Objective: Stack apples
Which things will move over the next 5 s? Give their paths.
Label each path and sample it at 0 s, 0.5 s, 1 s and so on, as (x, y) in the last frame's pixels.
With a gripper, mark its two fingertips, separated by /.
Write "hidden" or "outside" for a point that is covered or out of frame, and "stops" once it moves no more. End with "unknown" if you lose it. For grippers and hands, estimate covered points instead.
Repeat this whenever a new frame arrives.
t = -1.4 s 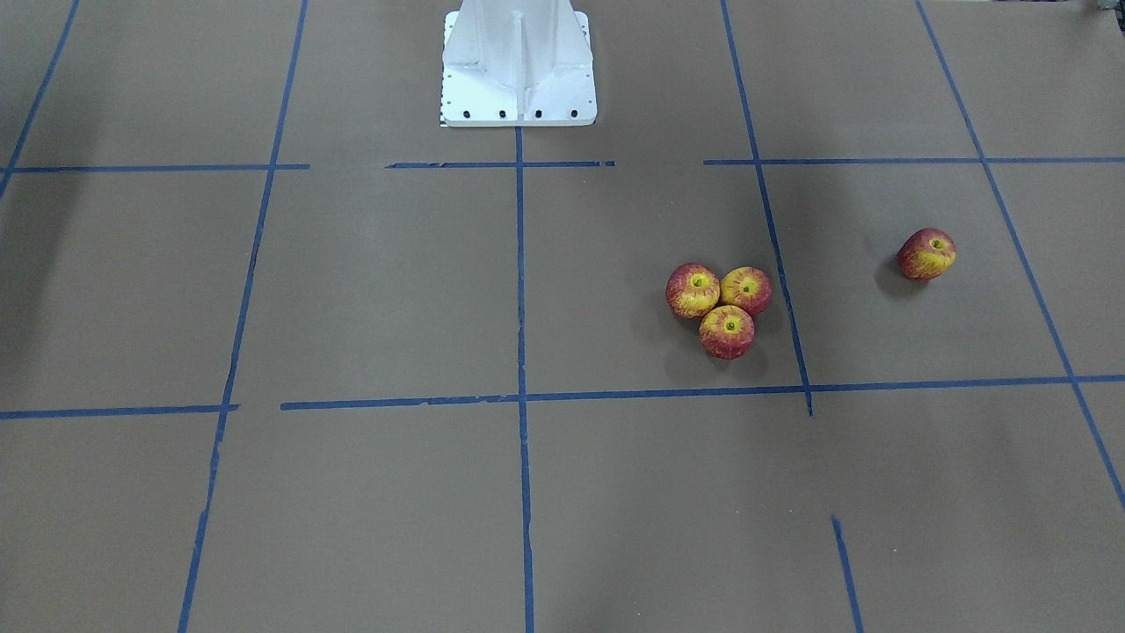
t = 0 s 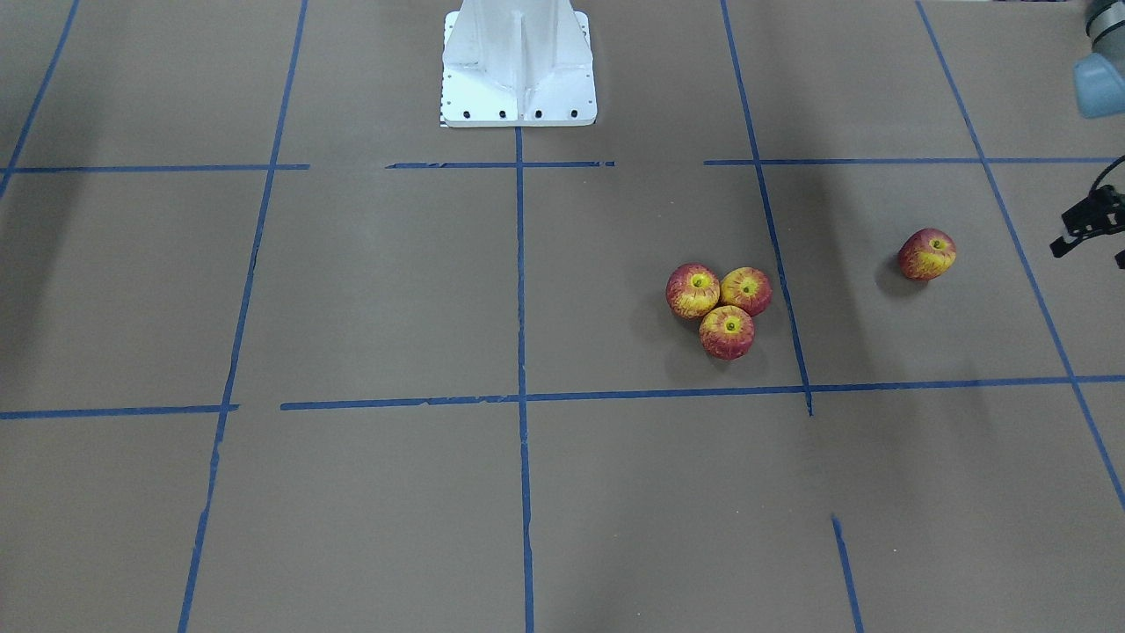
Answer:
red-yellow apple: (926, 253) (926, 253) (926, 253) (925, 254) (923, 254) (903, 256) (839, 258) (753, 266) (745, 271) (737, 277) (733, 279)
robot's left gripper: (1115, 264)/(1055, 253) (989, 267)/(935, 261) (974, 255)/(922, 250) (960, 256)/(908, 250) (941, 262)/(890, 255) (922, 265)/(882, 258) (847, 270)/(804, 265) (753, 265)/(709, 263) (750, 277)/(706, 278) (748, 287)/(704, 289) (748, 288)/(702, 289)

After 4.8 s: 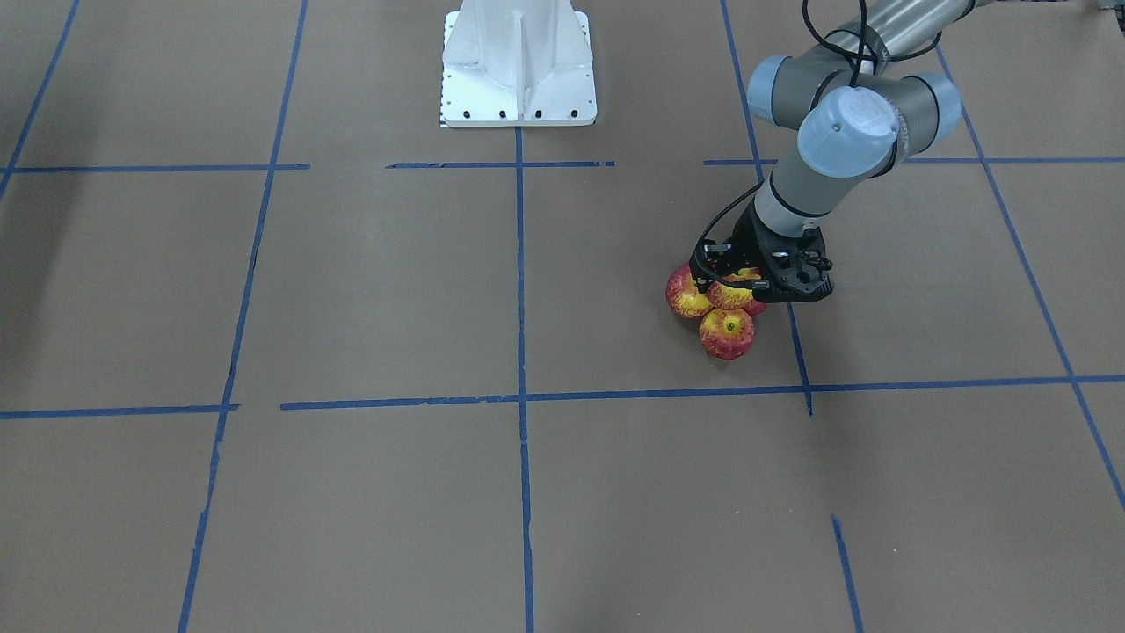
robot's left gripper: (747, 288)/(703, 289) (756, 287)/(698, 288) (772, 280)/(712, 280) (888, 259)/(817, 257) (1088, 254)/(1006, 243) outside outside outside outside outside outside

